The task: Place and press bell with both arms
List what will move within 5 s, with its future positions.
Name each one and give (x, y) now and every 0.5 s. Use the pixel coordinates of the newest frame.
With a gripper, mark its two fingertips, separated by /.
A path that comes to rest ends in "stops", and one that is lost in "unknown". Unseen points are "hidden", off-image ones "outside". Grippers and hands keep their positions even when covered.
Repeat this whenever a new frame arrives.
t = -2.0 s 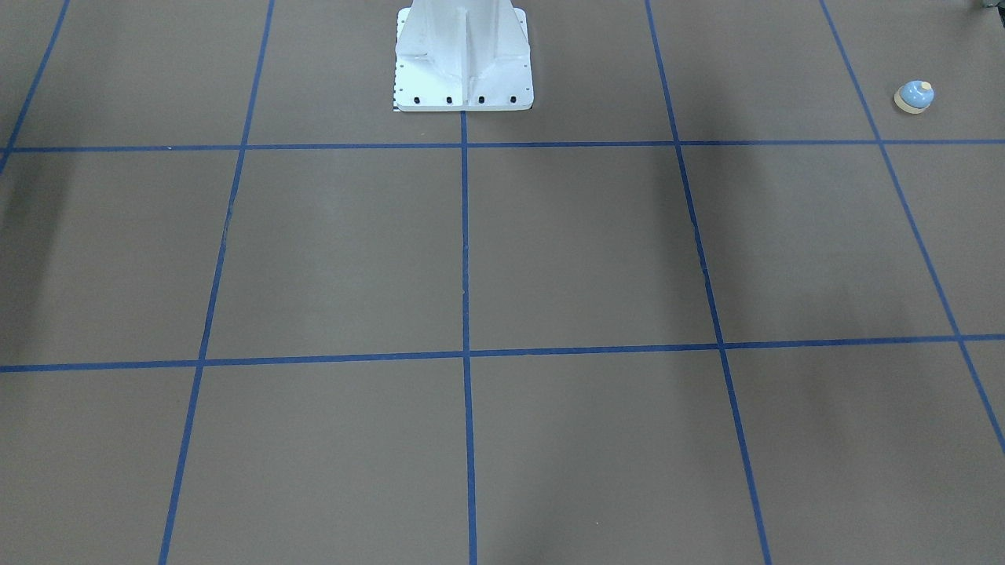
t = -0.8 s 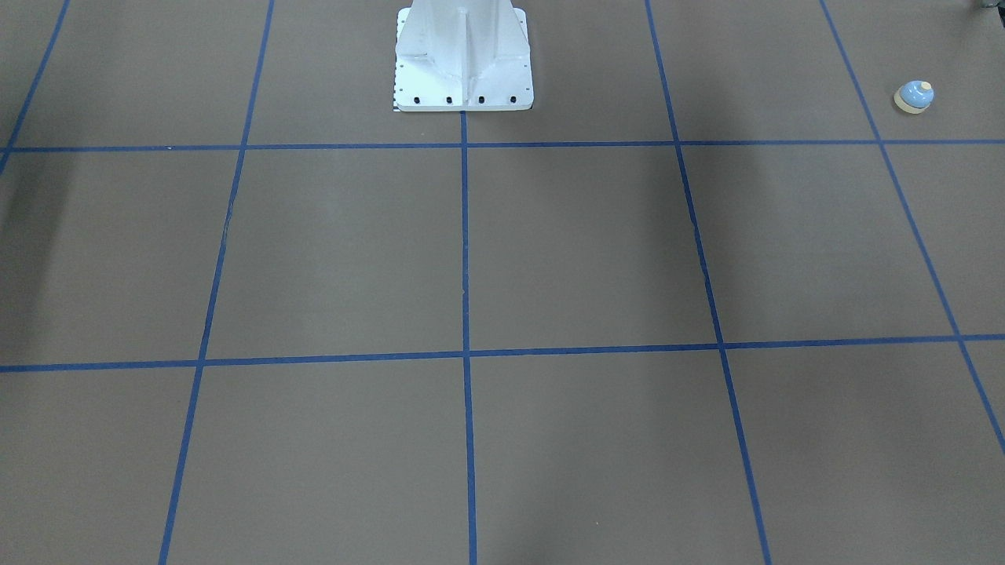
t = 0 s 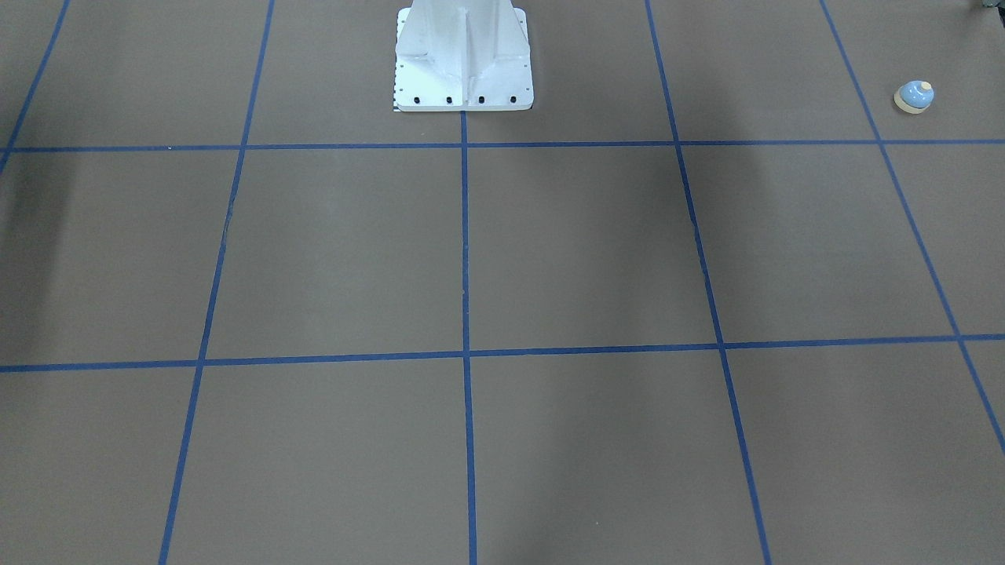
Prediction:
robot's left gripper: outside outside (991, 119)/(960, 166) (966, 80)/(958, 130) (927, 74)/(937, 118) (894, 81)/(911, 121) (897, 77)/(914, 115) (913, 72)/(931, 110) (912, 74)/(931, 112) (913, 78)/(932, 114) (910, 80)/(925, 109)

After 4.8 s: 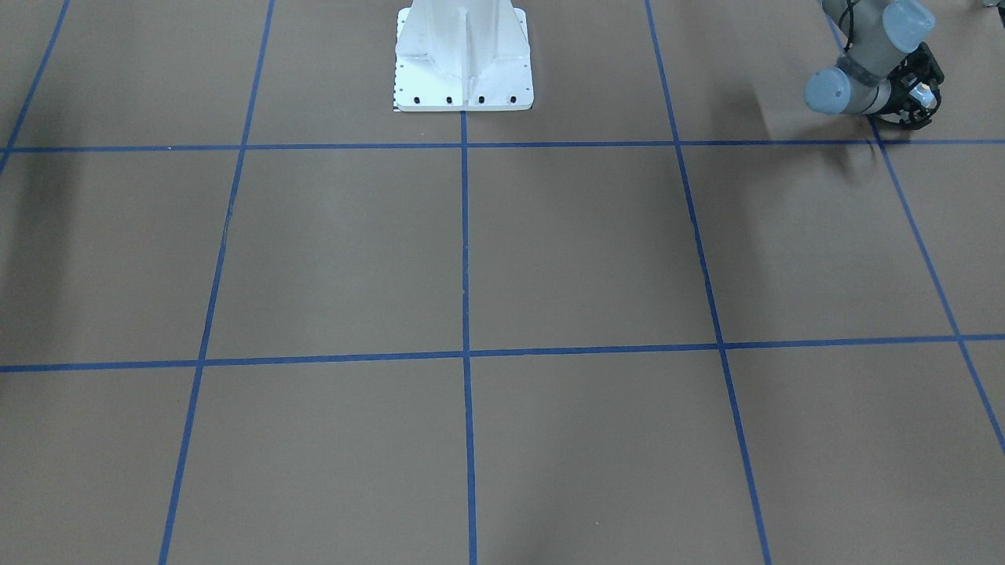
light blue bell: (920, 97) (936, 81) (952, 64) (968, 94) (983, 179) (965, 265) (901, 350) (706, 373) (546, 384) (467, 372) (445, 345)
robot's left gripper: (912, 79)/(929, 112) (914, 79)/(926, 104) (954, 47)/(965, 76) (969, 56)/(970, 88) (986, 166)/(978, 201) (986, 253)/(970, 290) (920, 340)/(894, 370) (735, 385)/(694, 396) (562, 400)/(516, 393) (475, 393)/(435, 372) (450, 362)/(417, 338)

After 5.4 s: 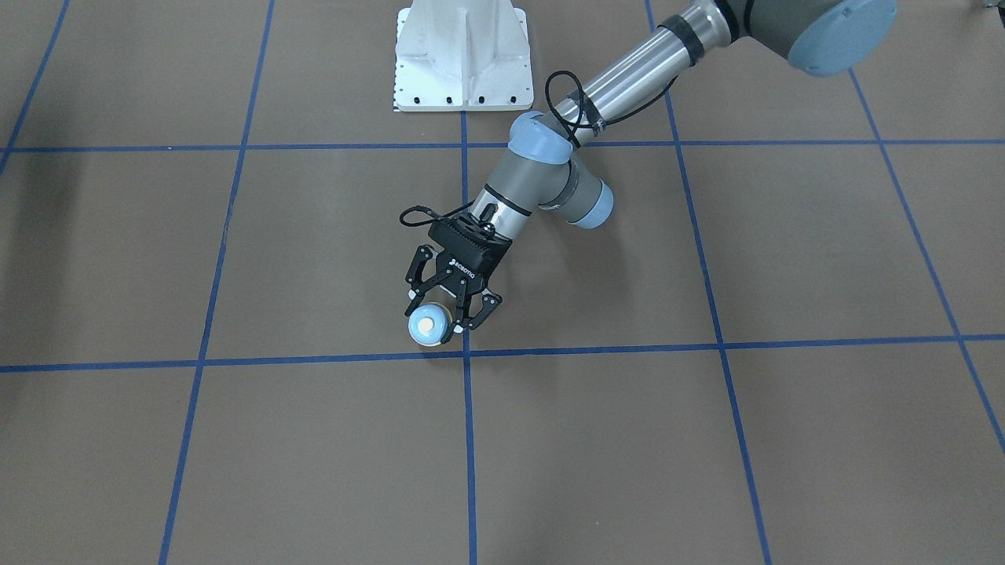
light blue bell: (429, 325) (432, 310) (435, 299) (434, 295) stops
robot's left gripper: (440, 341)/(409, 317) (448, 321)/(418, 296) (444, 316)/(414, 290) (444, 312)/(414, 287) (440, 309)/(410, 284) (447, 309)/(403, 274) (483, 336)/(435, 300) (649, 363)/(592, 331) (824, 356)/(762, 323) (931, 334)/(865, 307) (975, 330)/(904, 311)
robot's right gripper: outside outside outside outside outside outside outside outside (74, 279)/(2, 285) (232, 273)/(166, 274) (348, 258)/(289, 254)

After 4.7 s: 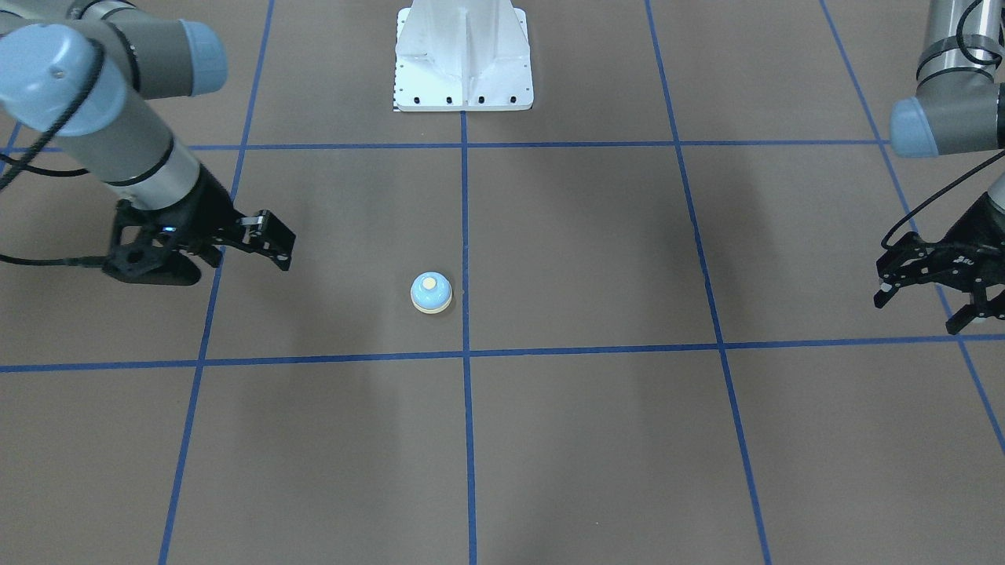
robot's left gripper: (946, 330)/(879, 306) (982, 331)/(911, 314) (986, 331)/(915, 315) (985, 332)/(914, 316) (985, 332)/(914, 316) (985, 332)/(914, 317) (986, 333)/(915, 317) (986, 333)/(915, 318) (985, 330)/(915, 315) outside/(939, 307) outside
robot's right gripper: (282, 267)/(217, 265) (369, 264)/(312, 258) (411, 281)/(408, 280) (425, 291)/(425, 291) (428, 294)/(428, 294) (429, 291)/(429, 291) (430, 291)/(430, 291) (431, 286)/(430, 286) (354, 276)/(324, 273) (180, 271)/(100, 278) outside

